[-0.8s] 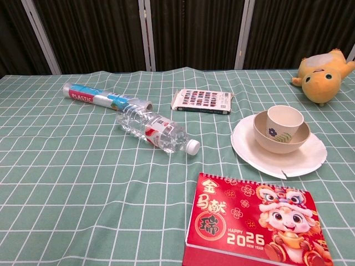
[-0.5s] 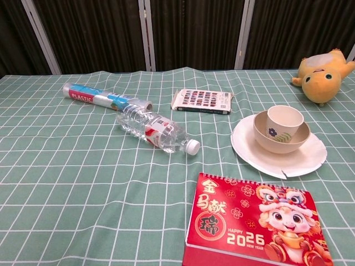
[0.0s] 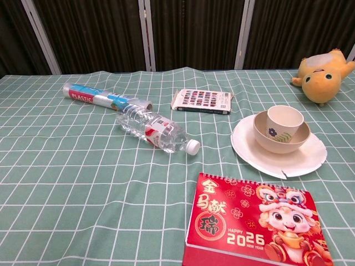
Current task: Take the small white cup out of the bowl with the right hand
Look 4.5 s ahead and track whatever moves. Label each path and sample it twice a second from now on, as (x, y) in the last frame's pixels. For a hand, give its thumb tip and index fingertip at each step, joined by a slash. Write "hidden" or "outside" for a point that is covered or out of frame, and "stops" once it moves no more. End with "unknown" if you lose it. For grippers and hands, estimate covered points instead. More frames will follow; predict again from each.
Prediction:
small white cup with flower print: (283, 126) (283, 126) (283, 126) (282, 125) (278, 123) (279, 103) (328, 90) (350, 110) (354, 121) (353, 130)
right robot hand: outside outside outside (286, 130)/(281, 117) (284, 129)/(284, 125) (287, 108)/(287, 104) (341, 93)/(340, 87) outside outside outside

